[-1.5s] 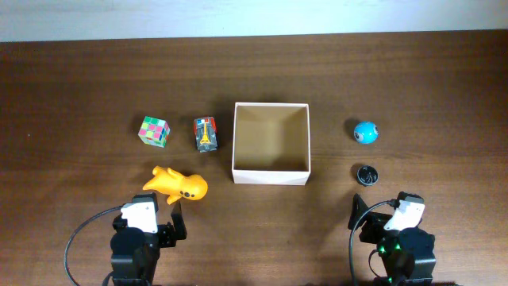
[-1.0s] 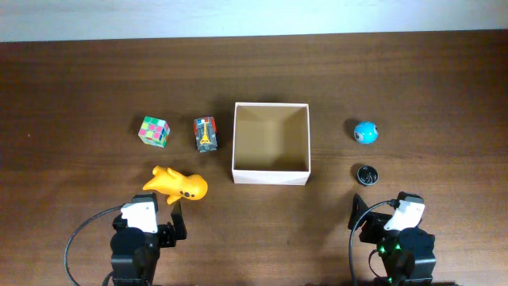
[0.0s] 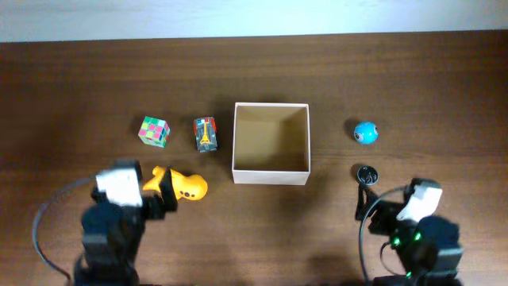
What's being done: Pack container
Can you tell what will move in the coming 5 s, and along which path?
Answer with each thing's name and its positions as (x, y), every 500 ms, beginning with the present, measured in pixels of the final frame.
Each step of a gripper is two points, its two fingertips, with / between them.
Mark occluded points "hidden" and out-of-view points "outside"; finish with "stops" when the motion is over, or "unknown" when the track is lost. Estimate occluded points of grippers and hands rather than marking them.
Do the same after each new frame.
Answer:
grey and red toy truck: (206, 134) (206, 134) (206, 134) (205, 134) (205, 124) (243, 109) (286, 127) (291, 143) (291, 137) stops
robot's left gripper: (122, 171)/(167, 168) (140, 102)/(181, 98) (183, 127)/(219, 127) (189, 143)/(219, 138) (194, 144)/(215, 139) (217, 104)/(242, 103) (278, 136)/(302, 139) (280, 143)/(307, 144) (261, 132)/(298, 135) (162, 103)/(204, 100) (128, 132)/(164, 131)
robot's right gripper: (363, 183)/(401, 189) (391, 111)/(430, 127) (398, 134)/(424, 159) (411, 132)/(444, 152) (419, 117)/(453, 135) (418, 116)/(452, 134) (416, 119)/(449, 138) (414, 122)/(448, 141) (414, 122)/(448, 141) (413, 124)/(446, 143) (412, 127)/(444, 146)

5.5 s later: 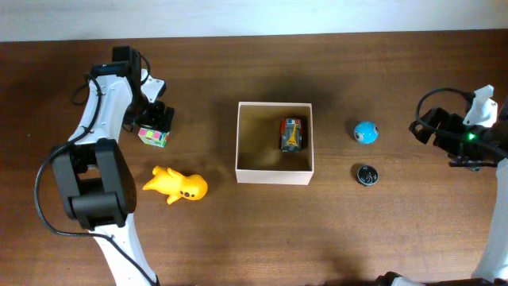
multicoloured puzzle cube: (154, 132) (159, 127) (181, 102) (263, 106) (256, 123) (248, 130) stops
yellow rubber animal toy: (176, 185) (176, 185) (176, 185) (176, 185) (176, 185) (176, 185) (176, 185) (176, 185) (177, 186) (178, 181) (207, 160)
robot's left gripper: (138, 123)/(170, 130) (147, 133)/(165, 137) (173, 100)/(195, 102) (249, 104)/(272, 105) (248, 121)/(268, 122) (232, 114)/(269, 116) (146, 94)/(195, 95) (142, 174)/(186, 171) (164, 181)/(201, 181) (180, 187)/(192, 188) (203, 144)/(208, 143)

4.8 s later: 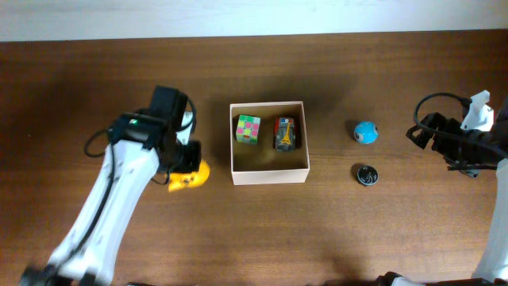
yellow rubber animal toy: (179, 172) (248, 142) (260, 157) stops
blue ball: (366, 133) (366, 133) (366, 133) (366, 133) (366, 133) (367, 133) (367, 126) hidden (265, 141) stops
robot's left gripper: (185, 167)/(190, 167) (246, 134)/(250, 133) (251, 150)/(271, 145) (205, 102)/(246, 98) (74, 119)/(126, 101) (69, 120)/(121, 102) stops
robot's right gripper: (409, 133)/(441, 154) (409, 133)/(441, 154) (408, 134)/(441, 155) (379, 131)/(415, 140) (361, 132)/(394, 138) (354, 138)/(376, 142) (359, 137)/(372, 139) (295, 107)/(311, 102) (257, 134)/(281, 125) (272, 120)/(298, 112) (365, 116)/(399, 127)

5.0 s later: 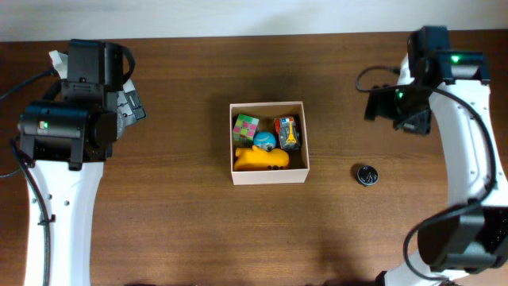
small black round disc: (367, 176) (367, 176) (366, 176) (366, 176) (366, 176) (366, 176) (365, 176) (362, 162) (358, 141) hidden (266, 126)
robot's right gripper: (365, 116)/(399, 127) (353, 167)/(380, 177) (352, 174)/(372, 182) (358, 162)/(377, 169) (354, 156)/(383, 166) (350, 168)/(375, 176) (353, 175)/(373, 181) (356, 168)/(372, 173) (313, 119)/(330, 119) (260, 123)/(280, 118) (256, 100)/(296, 88)

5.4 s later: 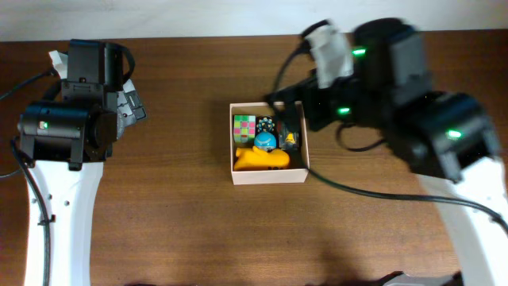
robot's left gripper: (69, 120)/(121, 102) (69, 121)/(121, 102) (69, 121)/(121, 102) (69, 121)/(121, 102) (69, 121)/(121, 102) (69, 122)/(121, 103) (65, 197)/(111, 170) (118, 199)/(154, 184) (127, 198)/(164, 186) stops
robot's right gripper: (264, 98)/(306, 77) (414, 148)/(480, 133) (365, 205)/(413, 192) (344, 206)/(383, 195) (341, 210)/(377, 200) stops

